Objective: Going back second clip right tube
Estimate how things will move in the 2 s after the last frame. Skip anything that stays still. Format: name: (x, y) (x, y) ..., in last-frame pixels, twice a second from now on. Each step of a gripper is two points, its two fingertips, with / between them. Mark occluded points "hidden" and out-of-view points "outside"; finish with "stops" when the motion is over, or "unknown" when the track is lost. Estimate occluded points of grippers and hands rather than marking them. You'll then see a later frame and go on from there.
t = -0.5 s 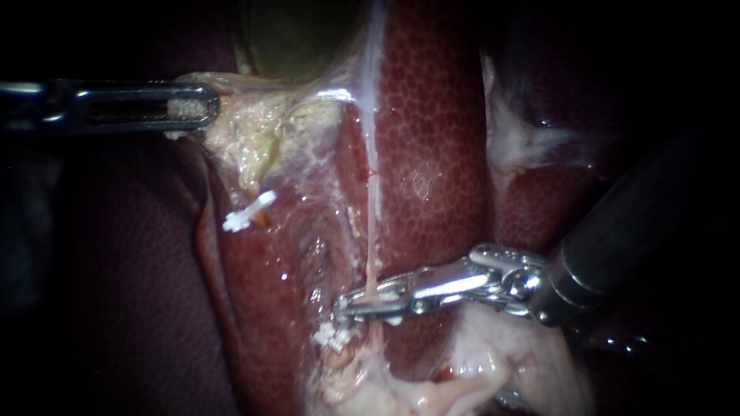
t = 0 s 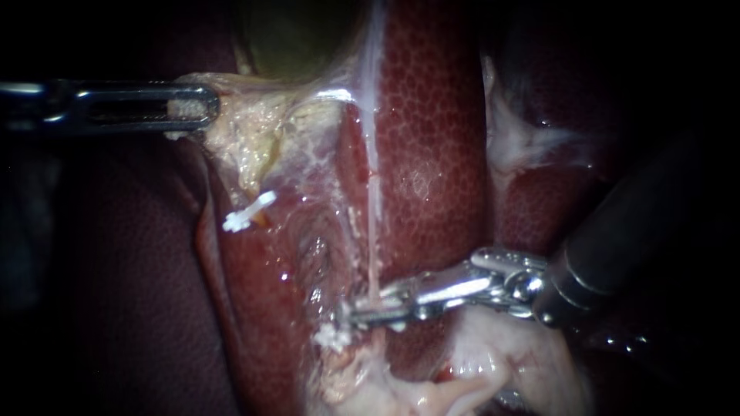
green gallbladder with pale neck: (281, 81) (281, 81) (286, 84) (291, 87) (296, 90)
left gripper: (219, 109)/(214, 98) (219, 110)/(214, 99) (230, 116)/(226, 106) (242, 123)/(239, 112) (254, 129)/(251, 119)
right gripper: (346, 307)/(349, 321) (372, 265)/(373, 315) (396, 241)/(399, 299) (420, 217)/(424, 282) (444, 193)/(449, 265)

